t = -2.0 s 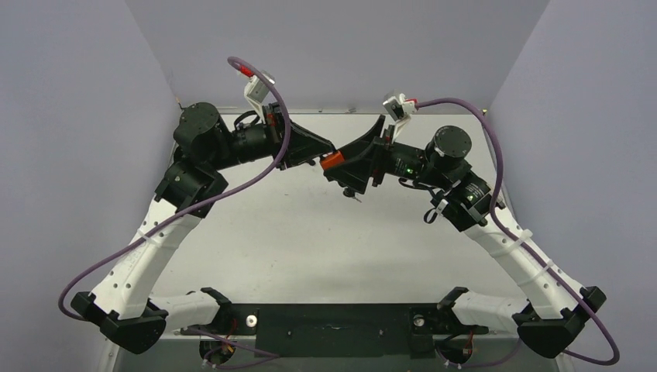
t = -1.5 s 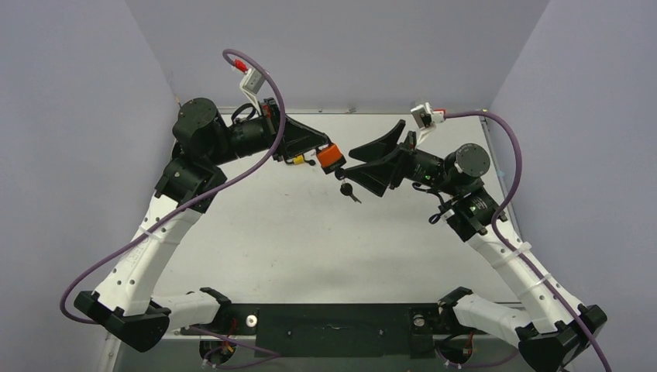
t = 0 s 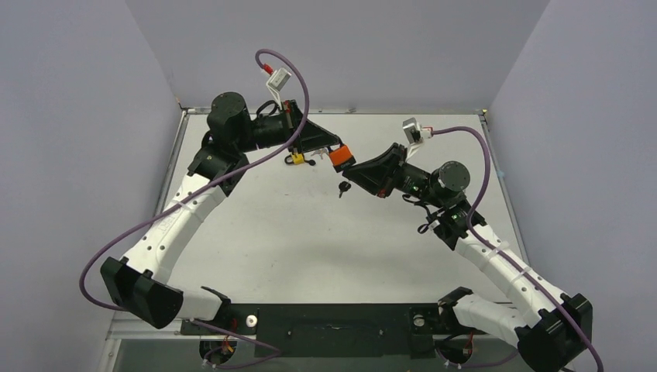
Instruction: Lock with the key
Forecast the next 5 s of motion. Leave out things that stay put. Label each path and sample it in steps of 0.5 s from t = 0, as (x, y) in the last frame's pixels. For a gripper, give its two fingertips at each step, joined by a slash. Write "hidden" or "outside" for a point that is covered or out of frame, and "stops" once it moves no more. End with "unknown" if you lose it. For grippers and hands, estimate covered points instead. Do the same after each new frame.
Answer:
orange padlock: (341, 155) (324, 110) (344, 148) (348, 180) stops
black-headed keys: (346, 181) (353, 208) (373, 172) (367, 174) (366, 178) stops
robot's left gripper: (336, 135)/(336, 135) (313, 92)/(313, 92) (338, 132)/(338, 132) (344, 173)/(344, 173) (346, 171)/(346, 171) (334, 172)/(341, 168) (324, 150)/(335, 147) (339, 178)/(350, 177) (338, 182)/(349, 181) (332, 182)/(343, 181) (328, 181)/(338, 180)
robot's right gripper: (345, 172)/(345, 172) (350, 200)/(350, 200) (374, 165)/(374, 165) (368, 166)/(368, 166) (367, 168)/(368, 168) (364, 165)/(381, 173) (389, 152)/(409, 163) (437, 177)/(454, 195) (458, 195)/(472, 215) (456, 197)/(463, 205) (452, 191)/(461, 197)

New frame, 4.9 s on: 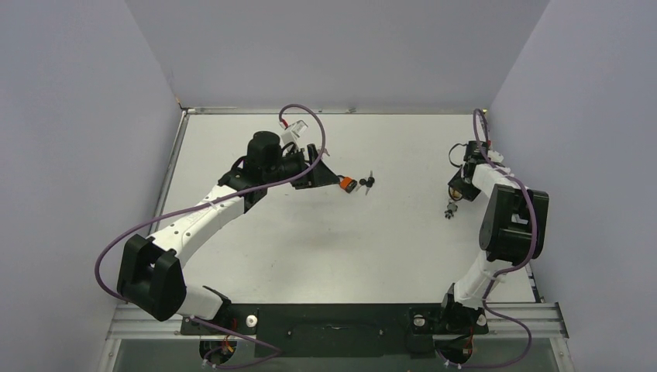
brass long-shackle padlock: (456, 190) (454, 189) (435, 188) (405, 184) (362, 186) (337, 196) (340, 198) (343, 199) (344, 199) (346, 187) (348, 148)
keys with figurine keychain: (451, 209) (451, 208) (435, 203) (405, 197) (366, 213) (349, 227) (352, 227) (364, 232) (364, 230) (367, 216) (370, 176)
robot's left gripper: (328, 181)/(338, 179) (328, 181)/(338, 179) (328, 180)/(338, 179) (328, 176)/(337, 176) (330, 158)/(333, 167) (332, 170)/(329, 180) (334, 184)/(331, 190) (334, 186)/(332, 190) (336, 188)/(335, 190) (340, 178)/(340, 178) (335, 133)/(335, 133)
robot's right gripper: (455, 191)/(462, 197) (448, 190)/(457, 195) (447, 191)/(453, 194) (399, 186)/(404, 188) (355, 186)/(359, 187) (339, 206)/(342, 204) (344, 209)/(347, 206) (346, 209)/(349, 206) (347, 208)/(350, 205) (347, 199)/(358, 191) (367, 147)/(379, 139)

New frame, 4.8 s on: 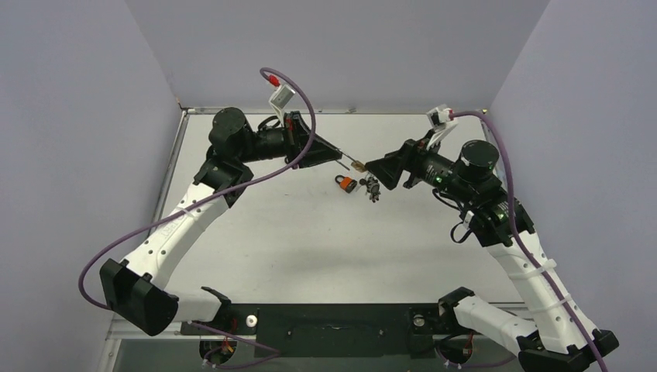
brass long-shackle padlock: (350, 161) (345, 126) (342, 122) (338, 123) (336, 128) (336, 132) (338, 132) (340, 133) (342, 131) (344, 136) (346, 157)
keys with figurine keychain: (372, 186) (367, 160) (361, 156) (357, 155) (357, 158) (355, 164) (358, 162) (362, 156) (363, 156) (362, 164) (365, 174)
robot's left gripper: (342, 153)/(342, 153) (329, 115)/(329, 115) (328, 113)/(328, 113) (323, 114)/(323, 114) (319, 120)/(319, 120) (324, 122)/(324, 122) (327, 124)/(327, 124) (333, 129)/(333, 129) (338, 130)/(338, 130) (336, 128)/(336, 128) (337, 150)/(337, 150)
robot's right gripper: (366, 164)/(381, 158) (359, 134)/(366, 122) (350, 132)/(353, 126) (348, 131)/(349, 129) (345, 138)/(345, 136) (342, 143)/(342, 141) (345, 139)/(345, 138) (345, 137)/(346, 135) (346, 134)/(347, 132) (347, 135)/(347, 133) (360, 143)/(366, 134)

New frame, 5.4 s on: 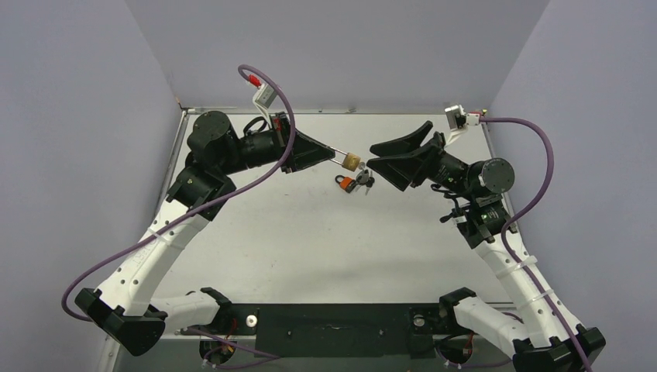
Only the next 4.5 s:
brass long-shackle padlock: (345, 158) (345, 159) (345, 158) (334, 147) (340, 173) (362, 226) (370, 254) stops
keys with figurine keychain: (362, 177) (363, 179) (362, 181) (364, 185) (392, 242) (401, 261) stops
robot's left gripper: (334, 151)/(334, 151) (334, 151)/(334, 151) (333, 150)/(333, 150) (323, 140)/(323, 140) (328, 154)/(328, 154) (358, 218)/(358, 218) (367, 248)/(367, 248) (363, 248)/(369, 248) (345, 216)/(355, 218) (304, 170)/(318, 171)
robot's right gripper: (369, 159)/(371, 149) (359, 170)/(360, 163) (358, 170)/(358, 168) (361, 171)/(362, 169) (372, 170)/(372, 170) (388, 192)/(388, 192) (393, 204)/(393, 204) (391, 202)/(396, 205) (386, 196)/(402, 205) (394, 170)/(411, 179)

